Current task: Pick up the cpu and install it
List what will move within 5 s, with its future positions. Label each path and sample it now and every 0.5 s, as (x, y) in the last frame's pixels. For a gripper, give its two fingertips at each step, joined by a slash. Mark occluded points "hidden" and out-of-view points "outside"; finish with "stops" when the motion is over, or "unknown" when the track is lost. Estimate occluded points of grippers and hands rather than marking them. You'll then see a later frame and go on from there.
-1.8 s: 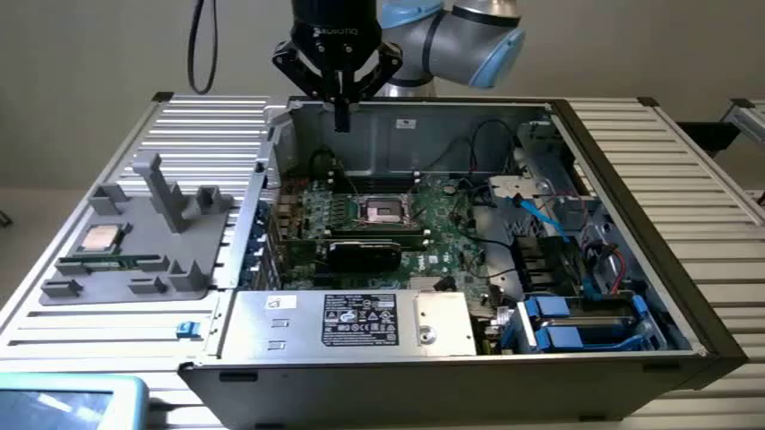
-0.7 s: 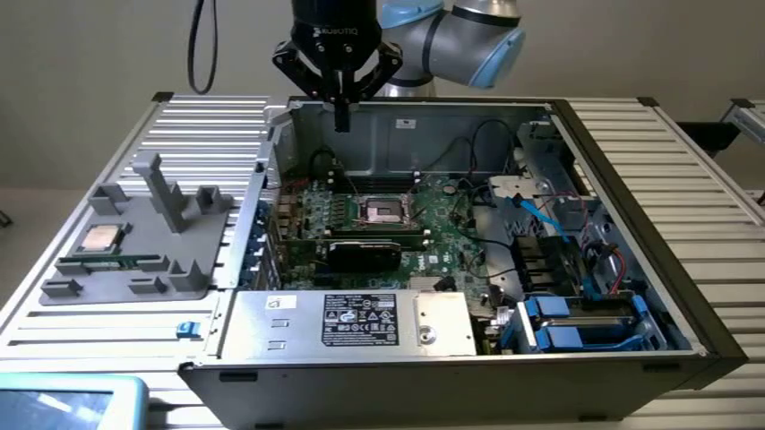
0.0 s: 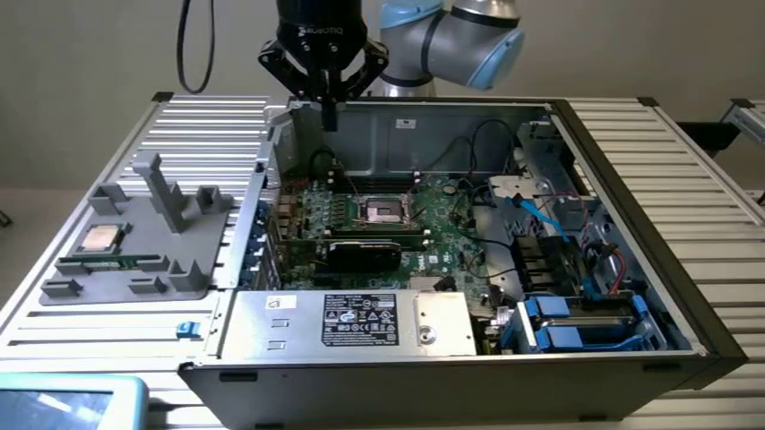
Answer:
gripper: (333, 126)/(333, 126) (315, 125)/(311, 125) (296, 124)/(289, 124) (283, 123)/(261, 122) (263, 122)/(241, 121) (244, 121)/(222, 120) (224, 120)/(202, 120) (204, 120)/(182, 119) (184, 120)/(162, 119) (164, 119)/(142, 119) (143, 119)/(121, 119)

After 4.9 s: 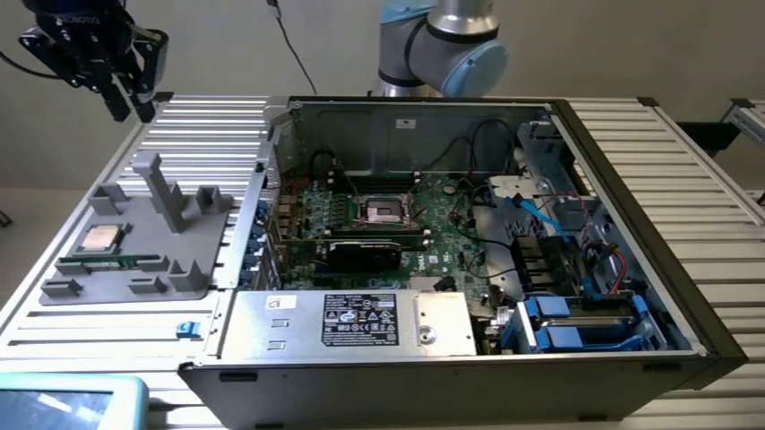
gripper: (147, 119)/(126, 119) (127, 119)/(106, 118) (108, 119)/(86, 118) (88, 119)/(66, 118) (69, 119)/(45, 118) (55, 118)/(16, 117) (36, 119)/outside (26, 119)/outside stops

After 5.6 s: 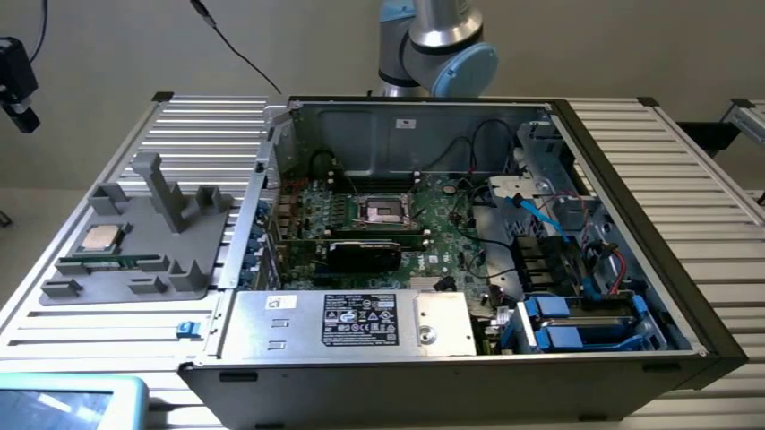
gripper: (29, 130)/outside (33, 138)/outside (38, 143)/outside (44, 149)/(4, 152) (51, 156)/(11, 158) (60, 164)/(20, 167) (66, 171)/(27, 173) (72, 178)/(33, 180) (77, 183)/(39, 185) (82, 188)/(44, 191) (86, 193)/(49, 196)

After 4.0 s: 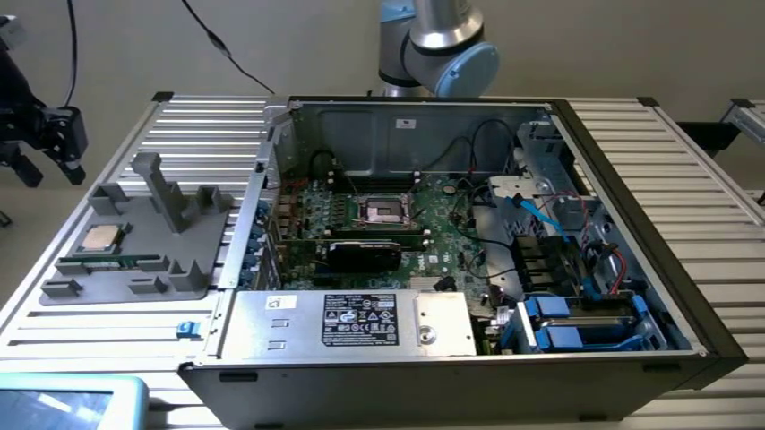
gripper: (77, 183)/(39, 185) (82, 188)/(44, 191) (86, 193)/(49, 196) (91, 198)/(55, 201) (94, 204)/(59, 206) (97, 210)/(61, 213) (99, 216)/(64, 218) (102, 220)/(67, 223) (104, 225)/(70, 227) (108, 228)/(73, 232) (113, 232)/(73, 236)

